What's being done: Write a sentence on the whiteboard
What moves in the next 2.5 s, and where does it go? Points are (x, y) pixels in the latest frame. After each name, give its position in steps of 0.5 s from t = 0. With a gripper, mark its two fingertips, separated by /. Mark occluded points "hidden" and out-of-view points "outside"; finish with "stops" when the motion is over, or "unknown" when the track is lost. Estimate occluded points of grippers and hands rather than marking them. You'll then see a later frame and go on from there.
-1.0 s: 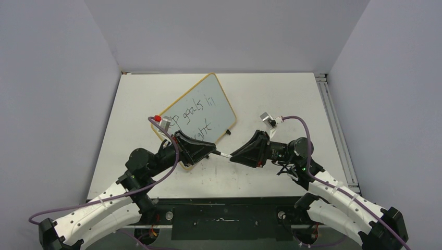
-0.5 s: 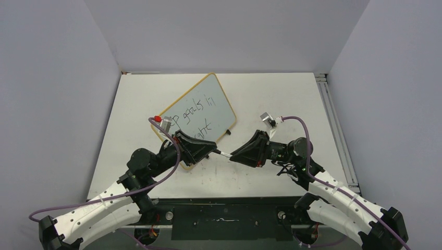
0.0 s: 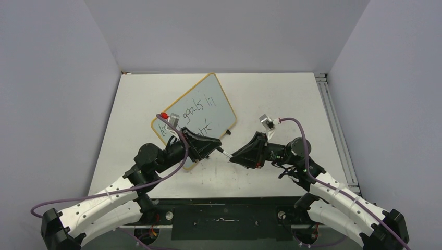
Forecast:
white marker with black cap: (230, 156) (230, 146) (246, 150) (253, 158) stops
robot's left gripper: (222, 142)/(223, 143) (219, 153)/(224, 158) (198, 134)/(210, 140) (189, 116)/(205, 122) (135, 95)/(156, 90) (114, 132)/(137, 122)
robot's right gripper: (230, 157)/(230, 155) (230, 151)/(231, 149) (245, 149)/(248, 148) (250, 156)/(258, 156) (255, 135)/(275, 135) (268, 117)/(290, 116)

